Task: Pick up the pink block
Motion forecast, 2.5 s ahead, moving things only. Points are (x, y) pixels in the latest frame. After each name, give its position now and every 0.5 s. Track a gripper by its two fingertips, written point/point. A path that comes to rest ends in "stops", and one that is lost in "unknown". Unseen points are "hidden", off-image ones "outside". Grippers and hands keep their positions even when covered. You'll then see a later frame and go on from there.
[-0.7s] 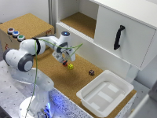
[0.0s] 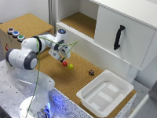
gripper: (65, 58)/(59, 53) (66, 60)/(60, 55) (69, 60)/(63, 56) (69, 61)/(63, 57) stops

